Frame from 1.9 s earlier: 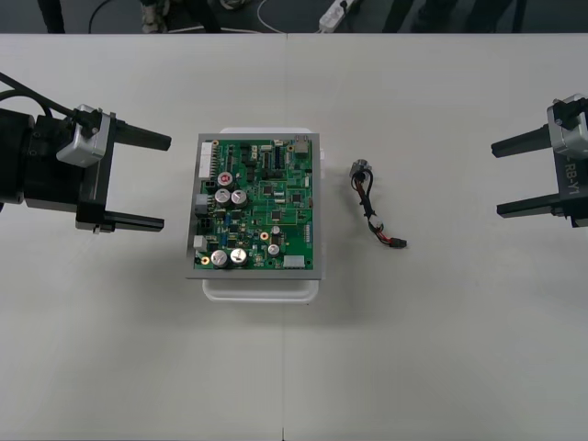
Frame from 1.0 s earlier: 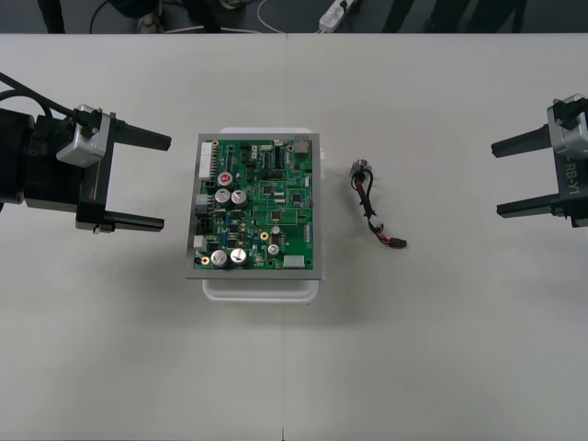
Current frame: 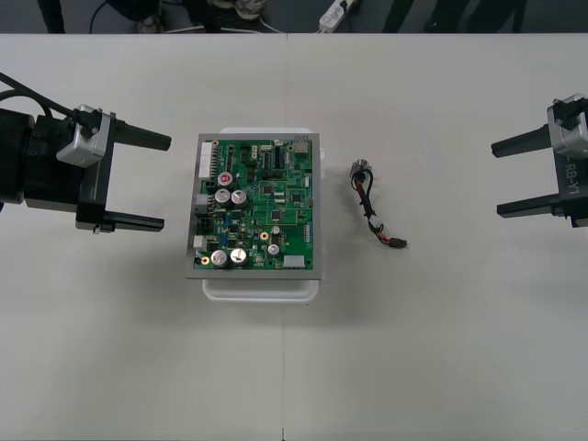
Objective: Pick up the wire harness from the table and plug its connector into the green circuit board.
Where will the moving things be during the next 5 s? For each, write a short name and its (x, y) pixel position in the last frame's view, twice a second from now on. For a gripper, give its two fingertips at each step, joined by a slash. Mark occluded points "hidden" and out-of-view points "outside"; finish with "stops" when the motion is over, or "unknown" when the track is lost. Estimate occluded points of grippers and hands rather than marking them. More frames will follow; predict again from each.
robot's right gripper: (497, 203)/(493, 153) (497, 203)/(493, 152) (497, 203)/(493, 153) (493, 204)/(489, 153) (488, 206)/(484, 155) (465, 229)/(458, 182) (445, 235)/(439, 191) (447, 238)/(442, 196) (438, 245)/(439, 206) (439, 242)/(441, 203) (421, 245)/(425, 207)

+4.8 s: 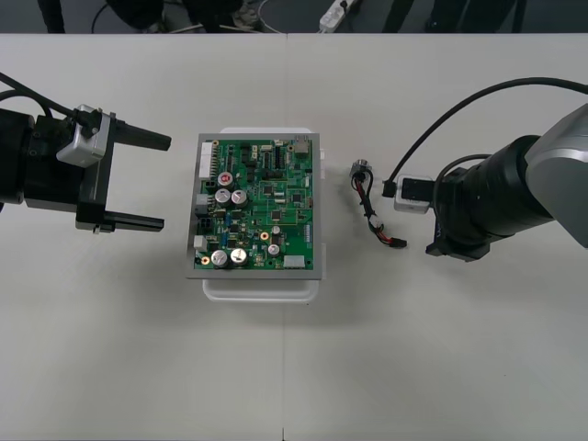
robot's left gripper: (158, 225)/(166, 154) (158, 225)/(166, 154) (158, 225)/(166, 154) (157, 245)/(166, 176) (152, 229)/(163, 158) (184, 222)/(199, 154) (211, 223)/(234, 152) (249, 211)/(269, 137) (279, 204)/(291, 133) (295, 178)/(298, 109) (296, 171)/(295, 103)
robot's right gripper: (431, 243)/(435, 205) (419, 249)/(422, 211) (420, 242)/(426, 205) (412, 247)/(419, 210) (398, 255)/(404, 219) (401, 258)/(407, 222) stops

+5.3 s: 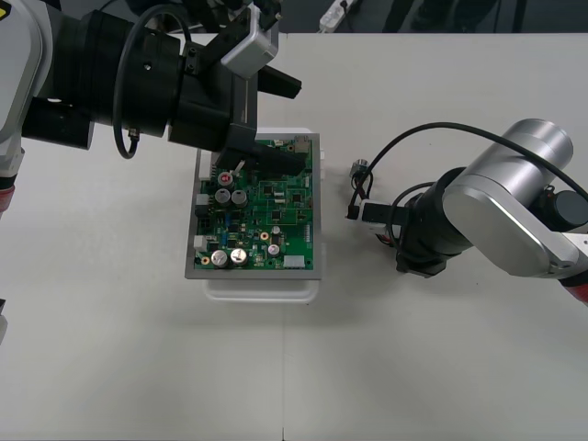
wire harness with connectors: (372, 208) (372, 208) (373, 207) (373, 201) (378, 190) (388, 187) (389, 188) (391, 183) (393, 176) stops
robot's left gripper: (296, 171)/(295, 103) (296, 171)/(295, 103) (296, 171)/(295, 103) (296, 170)/(295, 103) (296, 170)/(295, 103) (296, 171)/(295, 104) (296, 181)/(296, 116) (290, 181)/(294, 116) (249, 188)/(267, 122) (199, 145)/(227, 88) (143, 119)/(186, 67)
robot's right gripper: (401, 261)/(406, 226) (403, 245)/(404, 242) (403, 245)/(404, 241) (402, 237)/(403, 233) (411, 224)/(412, 220) (424, 220)/(425, 216) (426, 211)/(427, 207) (426, 208)/(426, 204) (432, 208)/(432, 204) (431, 201)/(431, 197) (440, 200)/(438, 198)

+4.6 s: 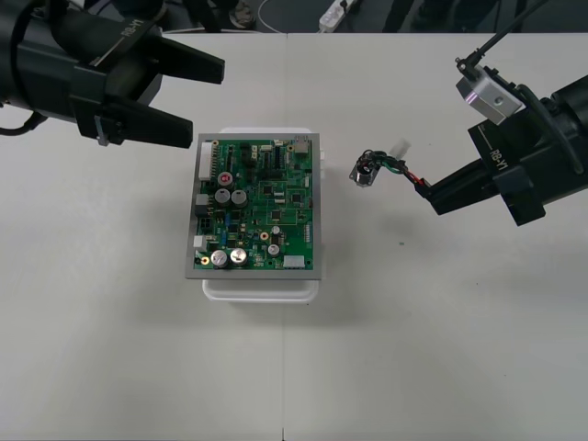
wire harness with connectors: (390, 170) (395, 173) (400, 175) (401, 175) (393, 186) (376, 195) (360, 198) (339, 207) (314, 204) (286, 237) (270, 245)
robot's left gripper: (187, 137)/(218, 82) (135, 126)/(178, 69) (97, 140)/(152, 64) (65, 159)/(134, 72) (55, 167)/(124, 77) (48, 168)/(118, 73) (45, 166)/(116, 72) (35, 164)/(112, 67) (35, 168)/(113, 70) stops
robot's right gripper: (432, 201)/(431, 197) (443, 199)/(440, 197) (452, 201)/(448, 201) (456, 203)/(452, 204) (449, 216)/(445, 217) (430, 237)/(426, 239) (414, 220)/(410, 223) (395, 229)/(392, 231) (369, 229)/(366, 233) (339, 257)/(337, 260) (322, 271)/(321, 274)

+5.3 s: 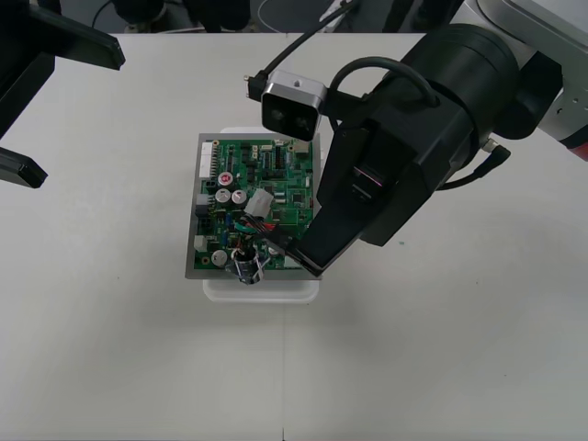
wire harness with connectors: (262, 240) (260, 219) (260, 206) (259, 206) (256, 215) (256, 219) (257, 221) (257, 226) (257, 231) stops
robot's left gripper: (36, 171)/(112, 67) (35, 172)/(112, 68) (35, 173)/(112, 68) (35, 174)/(112, 69) (42, 193)/(125, 89) (40, 204)/(127, 95) (59, 240)/(150, 134) (70, 260)/(168, 150) (92, 277)/(194, 168) (122, 288)/(223, 180) (145, 297)/(246, 190)
robot's right gripper: (309, 260)/(308, 263) (306, 229)/(304, 233) (304, 214)/(303, 218) (303, 217)/(302, 221) (304, 230)/(303, 233) (304, 232)/(303, 235) (304, 233)/(303, 236) (305, 248)/(304, 251) stops

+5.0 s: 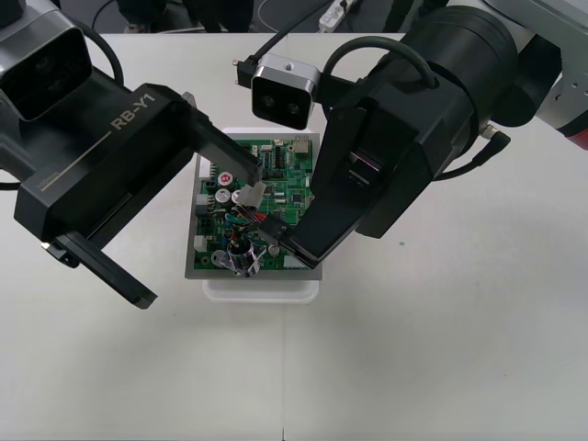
robot's left gripper: (145, 297)/(246, 190) (160, 307)/(264, 201) (185, 295)/(283, 193) (189, 282)/(285, 181) (192, 282)/(290, 181) (194, 283)/(292, 181) (200, 280)/(292, 185) (246, 232)/(251, 227) stops
robot's right gripper: (305, 252)/(303, 255) (305, 252)/(303, 255) (304, 252)/(303, 256) (304, 253)/(303, 256) (304, 253)/(302, 256) (303, 253)/(302, 256) (303, 253)/(302, 257) (303, 253)/(302, 257) (303, 254)/(302, 257) (308, 240)/(297, 267) (310, 237)/(296, 267)

